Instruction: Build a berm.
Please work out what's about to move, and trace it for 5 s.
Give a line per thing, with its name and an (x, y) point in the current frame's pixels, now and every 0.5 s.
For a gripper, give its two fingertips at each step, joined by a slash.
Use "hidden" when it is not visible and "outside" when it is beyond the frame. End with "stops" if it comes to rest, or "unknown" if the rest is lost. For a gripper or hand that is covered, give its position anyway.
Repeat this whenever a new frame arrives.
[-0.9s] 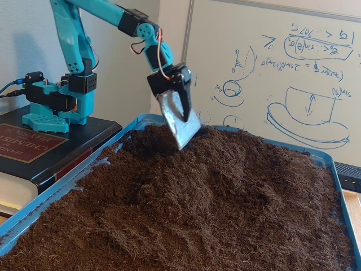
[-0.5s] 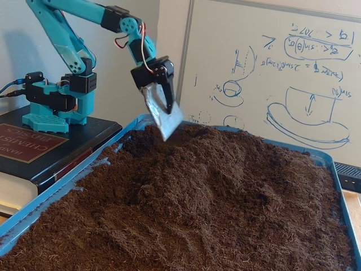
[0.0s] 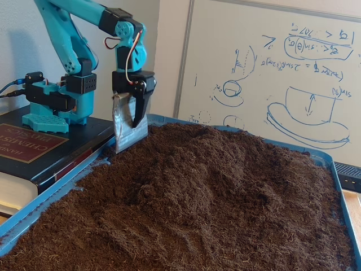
silver scoop blade: (130, 123) (146, 143) (151, 156) (164, 156) (169, 154) (163, 142) (157, 130) (151, 119) (134, 136) (137, 157) (148, 165)
black robot gripper: (134, 128)/(130, 128) (150, 148)/(145, 147) (156, 162)/(150, 160) (171, 164)/(163, 161) (173, 162)/(167, 159) (168, 149)/(162, 147) (162, 136)/(156, 135) (157, 124)/(151, 124) (140, 140)/(134, 140) (142, 160)/(136, 160) (154, 170)/(147, 168)

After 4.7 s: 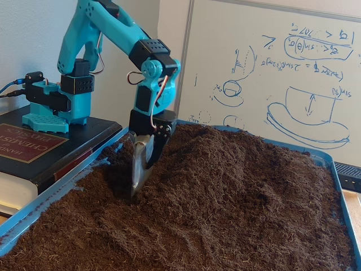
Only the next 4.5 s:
silver scoop blade: (142, 164) (152, 165) (162, 166) (183, 148) (153, 107) (129, 88) (117, 94) (118, 114) (118, 122) (117, 126)
black robot gripper: (147, 168)/(140, 167) (158, 170)/(151, 169) (170, 172)/(162, 170) (190, 152)/(183, 152) (158, 114)/(153, 114) (135, 96)/(130, 96) (124, 101)/(119, 102) (125, 120)/(120, 121) (125, 127)/(120, 128) (125, 130)/(121, 131)

